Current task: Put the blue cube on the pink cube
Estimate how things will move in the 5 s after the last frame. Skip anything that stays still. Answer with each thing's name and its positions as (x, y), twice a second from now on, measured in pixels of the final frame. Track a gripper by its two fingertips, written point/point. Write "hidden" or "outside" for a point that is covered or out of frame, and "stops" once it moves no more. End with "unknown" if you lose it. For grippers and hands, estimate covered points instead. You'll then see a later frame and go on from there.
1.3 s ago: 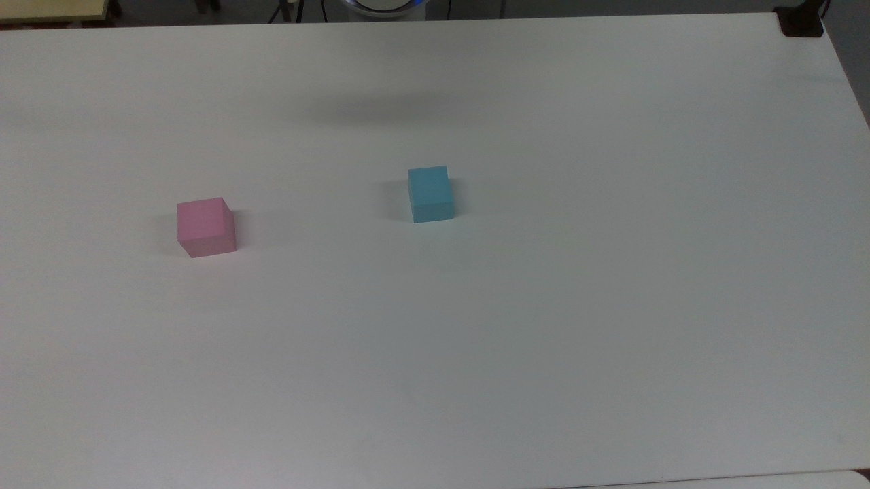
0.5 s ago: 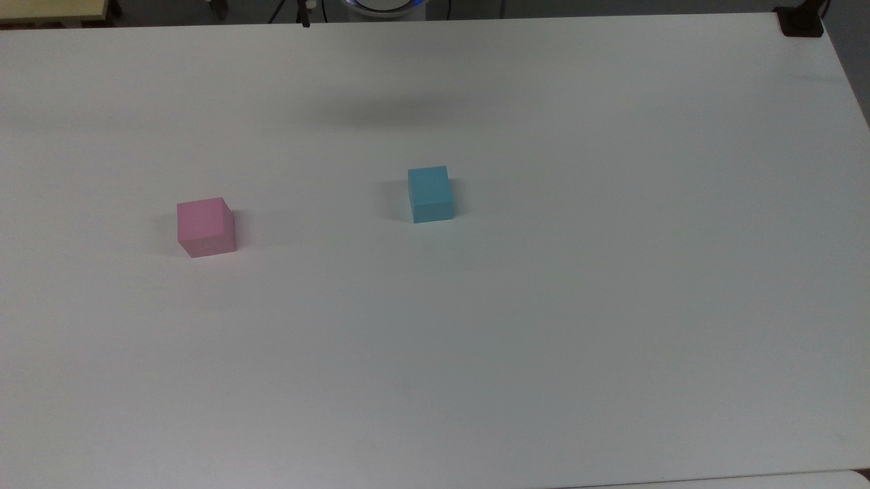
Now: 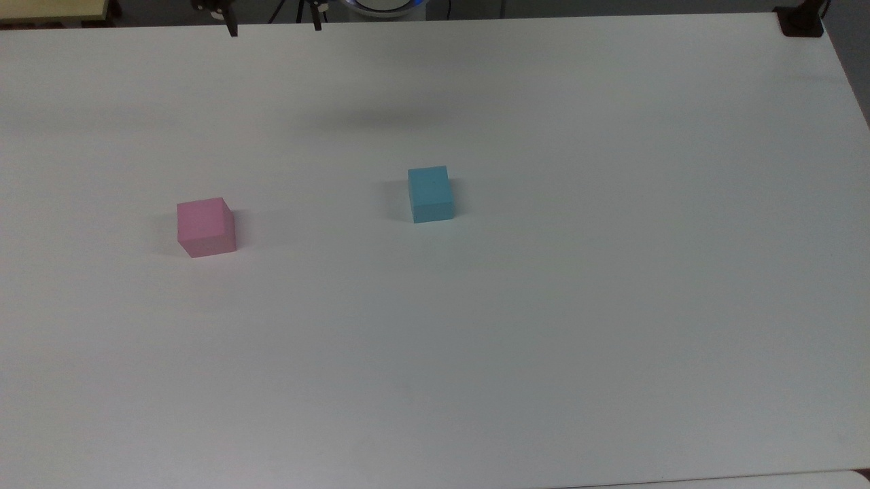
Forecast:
blue cube: (431, 194) (431, 194) (431, 194) (431, 194) (431, 194) (431, 198) (367, 197) (270, 191) (216, 186) (203, 191) (199, 198)
black two-finger gripper: (234, 35)/(318, 30) (292, 93)/(365, 82) (349, 144)/(413, 137) (380, 165)/(443, 162) (394, 181)/(456, 181) (404, 194)/(454, 194) (344, 196)/(390, 195) (245, 189)/(295, 189) (190, 185)/(239, 184) (175, 190)/(224, 189) (167, 196)/(223, 196)

